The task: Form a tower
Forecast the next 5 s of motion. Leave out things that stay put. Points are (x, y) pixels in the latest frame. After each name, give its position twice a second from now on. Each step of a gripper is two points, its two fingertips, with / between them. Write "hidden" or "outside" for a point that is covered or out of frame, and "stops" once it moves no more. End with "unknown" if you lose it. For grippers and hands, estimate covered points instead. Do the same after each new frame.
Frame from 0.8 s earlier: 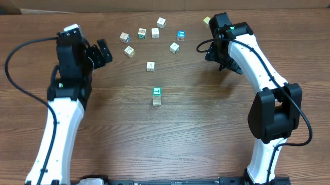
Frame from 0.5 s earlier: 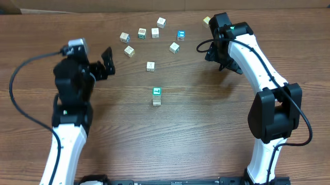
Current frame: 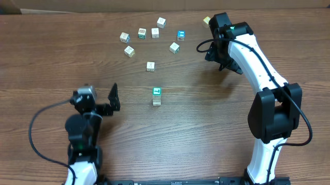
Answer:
robot's left gripper: (89, 86)/(115, 85) (92, 103)/(116, 102) (87, 114)/(112, 110) (79, 111)/(106, 107) stops
robot's right gripper: (215, 61)/(237, 69) (215, 61)/(237, 69) (215, 61)/(237, 69) (215, 61)/(237, 69) (215, 61)/(237, 69) (215, 61)/(237, 69) (215, 61)/(237, 69) (218, 50)/(242, 61) (225, 48)/(253, 56) (216, 91)/(241, 94) (215, 97)/(237, 100)

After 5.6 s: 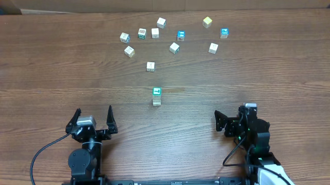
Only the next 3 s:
robot's right gripper: (216, 112)/(237, 112) (218, 114)/(240, 114) (224, 107)/(248, 104) (227, 105)/(253, 101) stops

